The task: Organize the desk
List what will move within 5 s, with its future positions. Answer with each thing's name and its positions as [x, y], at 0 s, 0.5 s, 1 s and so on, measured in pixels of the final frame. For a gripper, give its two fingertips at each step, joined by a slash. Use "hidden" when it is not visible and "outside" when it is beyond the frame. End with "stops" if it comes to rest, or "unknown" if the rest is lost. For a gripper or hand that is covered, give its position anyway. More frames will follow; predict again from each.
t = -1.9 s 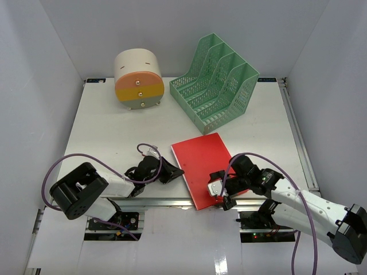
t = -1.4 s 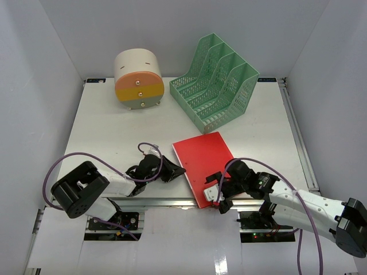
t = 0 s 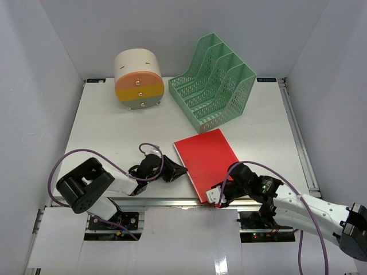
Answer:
red folder: [212, 164] [211, 163] [211, 163] [209, 166] [206, 169] [194, 146] [192, 111] [202, 80] [210, 67] [217, 64] [221, 65]
robot's left gripper: [186, 171]/[187, 169] [187, 176]/[191, 170] [197, 175]/[200, 170] [194, 175]/[195, 173] [192, 179]/[192, 177] [184, 159]/[186, 159] [181, 128]/[183, 128] [182, 88]/[184, 89] [191, 83]/[193, 84] [196, 80]/[197, 82] [201, 80]/[203, 81]
robot's right gripper: [213, 199]/[210, 191] [212, 197]/[210, 191] [211, 196]/[209, 190] [213, 198]/[208, 185] [215, 178]/[213, 156] [223, 151]/[228, 129] [230, 153]/[236, 134] [230, 158]/[236, 141] stops

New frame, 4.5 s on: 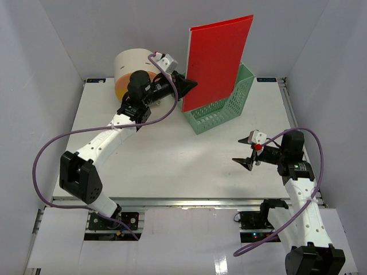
red folder: [216, 64] [221, 66] [215, 57] [214, 53] [217, 59] [220, 68] [220, 74] [219, 77] [217, 76] [218, 75] [221, 76]
robot's left gripper: [195, 80]/[197, 82] [201, 80]/[203, 82] [193, 72]/[195, 74] [192, 69]/[194, 71] [197, 73]/[199, 75] [203, 81]/[204, 82] [203, 90]/[204, 92] [201, 92]/[202, 94] [201, 92]/[202, 93] [201, 90]/[202, 91] [207, 91]/[208, 93]

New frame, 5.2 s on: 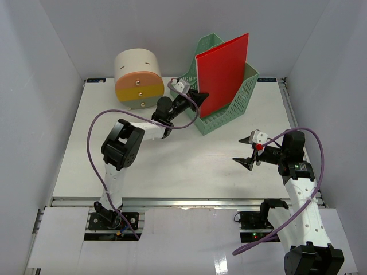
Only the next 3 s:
red folder: [222, 77] [225, 86] [227, 92] [230, 94] stops
robot's left gripper: [207, 92]/[208, 94] [208, 98]/[210, 99] [204, 106]/[215, 113] [188, 86]/[204, 99] [153, 135]/[167, 150] [151, 148]/[165, 160] [148, 148]/[163, 161]
robot's right gripper: [232, 158]/[238, 141] [232, 158]/[238, 142] [232, 158]/[238, 142] [234, 158]/[242, 139] [237, 153]/[249, 140] [247, 142]/[265, 137] [251, 140]/[270, 135]

